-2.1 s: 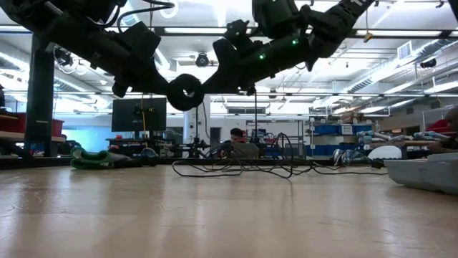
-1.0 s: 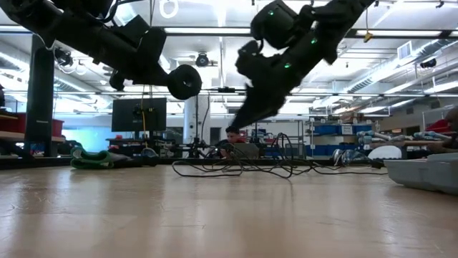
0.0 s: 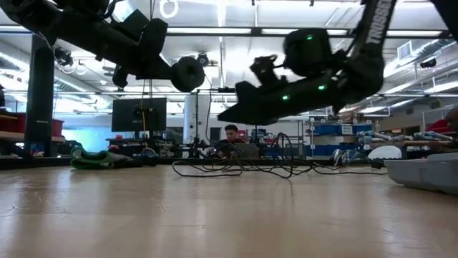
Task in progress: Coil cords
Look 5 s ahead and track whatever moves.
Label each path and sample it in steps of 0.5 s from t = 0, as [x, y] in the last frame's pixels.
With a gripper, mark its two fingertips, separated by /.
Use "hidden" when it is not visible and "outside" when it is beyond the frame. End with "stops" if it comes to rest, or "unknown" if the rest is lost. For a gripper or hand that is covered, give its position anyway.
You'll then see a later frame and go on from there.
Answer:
black spool: [188, 75] [188, 74] [190, 70] [196, 73] [192, 76] [184, 87] [182, 83] [183, 74] [185, 72] stops
robot's left gripper: [177, 76]/[177, 76] [177, 76]/[177, 76] [179, 68]/[179, 68] [187, 79]/[187, 79] [181, 80]/[181, 80] [174, 88]/[174, 88] [171, 82]/[171, 82] [173, 75]/[173, 75] [174, 74]/[174, 74] [176, 72]/[176, 72] [176, 76]/[176, 76]
robot's right gripper: [214, 117]/[218, 117] [202, 119]/[207, 119] [203, 128]/[203, 128] [176, 108]/[176, 108] [192, 142]/[192, 142] [204, 148]/[205, 148] [222, 104]/[222, 104] [195, 103]/[200, 105] [197, 108]/[197, 108] [181, 103]/[181, 103] [172, 100]/[172, 100]

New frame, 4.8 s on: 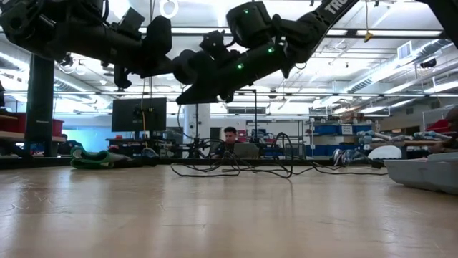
black spool: [188, 67] [189, 76] [188, 89] [187, 103] [190, 102] [194, 96] [193, 91] [184, 86] [187, 76] [188, 74] [188, 70]
robot's left gripper: [178, 70]/[178, 70] [179, 79]/[179, 79] [183, 83]/[183, 83] [177, 101]/[177, 101] [176, 105]/[176, 105] [182, 98]/[182, 98] [182, 89]/[182, 89] [173, 84]/[173, 84] [176, 76]/[176, 76] [176, 74]/[176, 74] [176, 71]/[176, 71]
robot's right gripper: [176, 102]/[176, 102] [168, 91]/[168, 91] [169, 91]/[169, 91] [172, 93]/[172, 93] [200, 96]/[200, 96] [214, 113]/[215, 113] [236, 132]/[237, 132] [249, 128]/[250, 129] [221, 127]/[223, 127] [219, 127]/[221, 128] [219, 130]/[219, 131]

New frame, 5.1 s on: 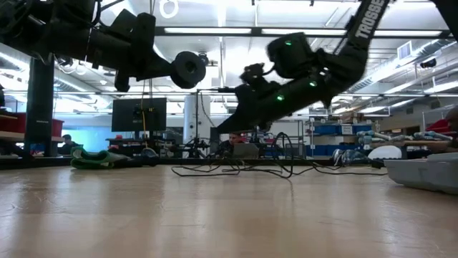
black spool: [188, 70] [182, 90] [180, 102] [185, 84] [181, 66] [182, 62] stops
robot's left gripper: [176, 71]/[176, 71] [170, 94]/[170, 94] [170, 100]/[170, 100] [175, 84]/[175, 84] [170, 66]/[170, 66] [171, 63]/[171, 63] stops
robot's right gripper: [212, 133]/[212, 133] [169, 104]/[169, 104] [199, 89]/[199, 89] [223, 131]/[224, 131] [252, 131]/[252, 131] [226, 115]/[227, 116] [200, 110]/[203, 112] [200, 114]/[200, 115] [205, 101]/[205, 101] [202, 108]/[205, 110] [201, 109]/[204, 111]

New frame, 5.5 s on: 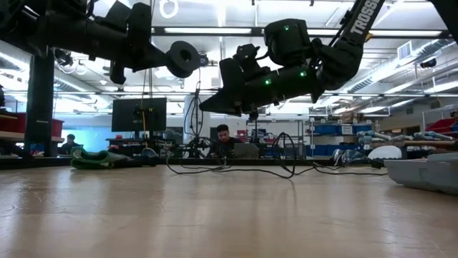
black cord: [242, 154] [248, 154] [254, 153] [260, 153] [261, 153] [263, 153] [263, 152] [263, 153] [272, 154] [279, 154] [274, 154]
robot's left gripper: [172, 61]/[172, 61] [167, 74]/[167, 74] [166, 72]/[166, 72] [167, 66]/[167, 66] [169, 64]/[169, 64] [171, 58]/[171, 58] stops
robot's right gripper: [201, 106]/[201, 106] [199, 79]/[199, 79] [229, 128]/[229, 128] [314, 122]/[314, 122] [302, 111]/[304, 113] [252, 102]/[258, 104] [202, 113]/[209, 110] [212, 140]/[212, 140] [266, 167]/[266, 167] [288, 147]/[288, 147] [260, 98]/[261, 99]

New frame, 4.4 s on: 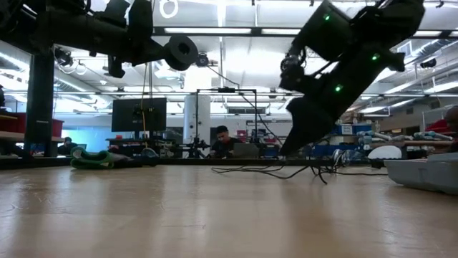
black spool: [180, 52] [181, 54] [181, 55] [181, 56] [187, 66] [207, 75] [216, 71] [223, 68] [223, 69] [223, 69] [220, 72]
robot's left gripper: [170, 54]/[170, 54] [170, 56]/[170, 56] [170, 57]/[170, 57] [170, 58]/[170, 58] [172, 60]/[172, 60] [197, 75]/[197, 75] [210, 69]/[210, 69] stops
robot's right gripper: [284, 151]/[285, 150] [271, 108]/[272, 108] [224, 92]/[226, 92] [208, 87]/[210, 88] [214, 102]/[221, 103] [252, 111]/[257, 113] [258, 102]/[260, 107] [245, 97]/[249, 104] [243, 100]/[244, 100] [208, 119]/[208, 119] [199, 118]/[199, 118]

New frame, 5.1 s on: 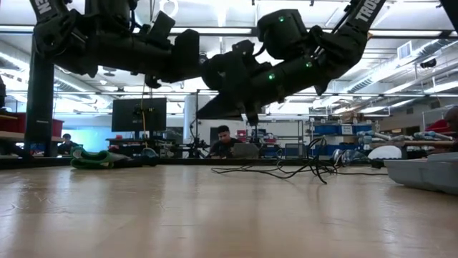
black spool: [220, 72] [218, 87] [217, 97] [217, 100] [219, 102] [220, 102] [218, 101] [221, 99] [221, 101] [214, 96] [197, 79]
robot's left gripper: [206, 73]/[206, 73] [206, 88]/[206, 88] [205, 97]/[205, 97] [205, 100]/[205, 100] [208, 100]/[208, 100] [207, 104]/[207, 104] [206, 100]/[206, 100] [209, 97]/[209, 97] [208, 103]/[208, 103] [210, 94]/[210, 94] [177, 70]/[177, 70]
robot's right gripper: [197, 114]/[197, 114] [193, 94]/[193, 94] [196, 82]/[196, 82] [205, 73]/[205, 73] [202, 60]/[202, 60] [210, 69]/[210, 69] [221, 65]/[221, 65] [230, 86]/[230, 86] [234, 81]/[234, 81] [258, 114]/[258, 114] [294, 139]/[294, 140]

